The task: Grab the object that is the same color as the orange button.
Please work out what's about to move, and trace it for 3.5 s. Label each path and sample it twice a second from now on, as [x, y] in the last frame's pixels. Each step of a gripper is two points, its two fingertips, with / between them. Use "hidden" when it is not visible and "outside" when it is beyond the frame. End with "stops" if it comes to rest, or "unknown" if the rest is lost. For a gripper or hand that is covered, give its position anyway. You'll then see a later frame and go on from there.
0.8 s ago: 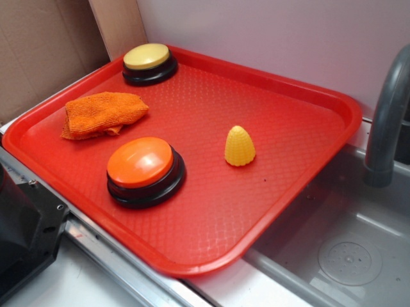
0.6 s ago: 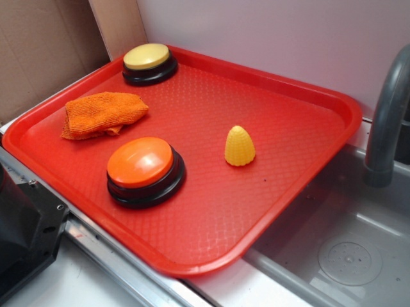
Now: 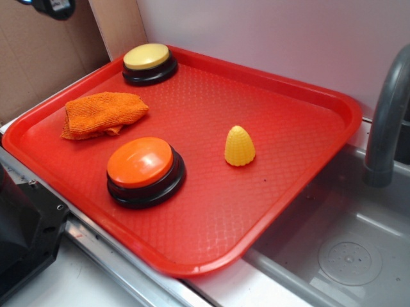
orange cloth: [103, 114] [103, 114] [103, 114] [103, 114] [103, 115] [103, 116] [86, 65] [66, 15]
robot's right gripper: [34, 6]/[63, 18] [80, 37]/[103, 52] [129, 62]/[146, 83] [87, 53]/[106, 67] [83, 94]/[93, 112] [89, 120]/[96, 133] [72, 81]/[78, 88] outside

